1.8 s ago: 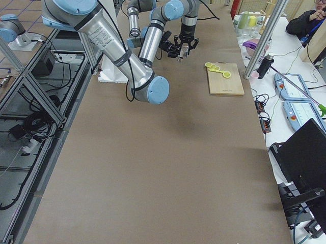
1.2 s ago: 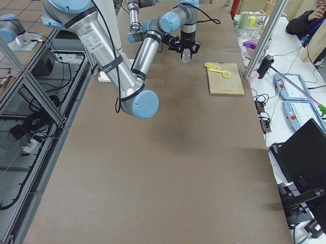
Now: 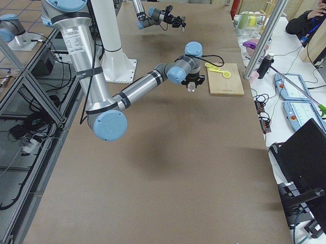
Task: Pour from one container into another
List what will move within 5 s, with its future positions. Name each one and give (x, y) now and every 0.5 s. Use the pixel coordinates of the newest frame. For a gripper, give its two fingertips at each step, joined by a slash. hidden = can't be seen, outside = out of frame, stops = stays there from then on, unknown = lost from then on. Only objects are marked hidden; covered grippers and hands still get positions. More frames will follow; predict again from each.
clear glass cup: (192, 86) hidden hidden hidden hidden hidden hidden hidden hidden hidden (196, 111)
metal jigger: (183, 24) (183, 22) (183, 20) (183, 17) (183, 19) (182, 21) (182, 22) (181, 24) stops
robot's left gripper: (185, 26)/(184, 27) (185, 22)/(185, 24) (184, 20)/(184, 22) (185, 19)/(185, 21) (184, 22)/(184, 23) (184, 22)/(184, 23) (183, 23)/(184, 24) (182, 25)/(183, 26) (182, 24)/(183, 27) (180, 22)/(182, 27) (176, 20)/(177, 25)
robot's right gripper: (188, 87)/(195, 87) (191, 100)/(198, 99) (191, 107)/(199, 107) (191, 108)/(198, 108) (192, 109)/(199, 109) (192, 109)/(199, 110) (192, 110)/(199, 111) (191, 111)/(198, 111) (189, 109)/(201, 110) (189, 107)/(202, 107) (193, 97)/(207, 98)

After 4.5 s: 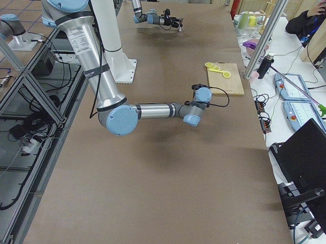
robot's left gripper: (180, 22)/(182, 27) (176, 20)/(176, 25) (170, 19)/(169, 23) (166, 21)/(164, 26) (166, 24)/(164, 29) (168, 24)/(166, 30) (172, 24)/(169, 30) (179, 22)/(175, 27) (184, 18)/(180, 22) (181, 15)/(179, 17) (178, 12)/(179, 14)
robot's right gripper: (189, 106)/(202, 107) (194, 97)/(207, 98) (213, 91)/(227, 95) (227, 105)/(241, 113) (225, 122)/(235, 134) (213, 127)/(221, 141) (194, 133)/(199, 148) (183, 145)/(186, 161) (184, 147)/(187, 164) stops

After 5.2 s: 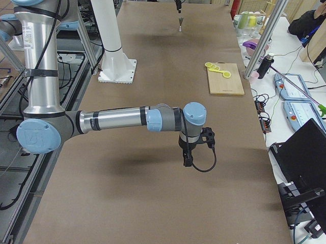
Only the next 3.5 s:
robot's left gripper: (177, 12)/(178, 14) (177, 4)/(177, 8) outside/(176, 0) outside outside outside stops

